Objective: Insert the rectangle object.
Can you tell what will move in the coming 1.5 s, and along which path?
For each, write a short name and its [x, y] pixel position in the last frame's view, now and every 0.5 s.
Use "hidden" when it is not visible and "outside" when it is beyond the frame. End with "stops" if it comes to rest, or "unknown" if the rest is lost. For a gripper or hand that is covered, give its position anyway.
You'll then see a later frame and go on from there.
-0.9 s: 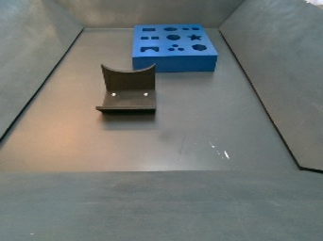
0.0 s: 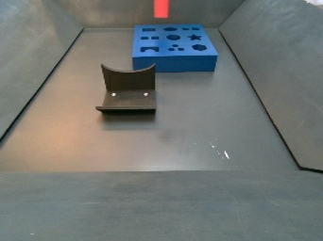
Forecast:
red rectangular peg: [161, 8] [153, 11] [148, 15] [152, 15]

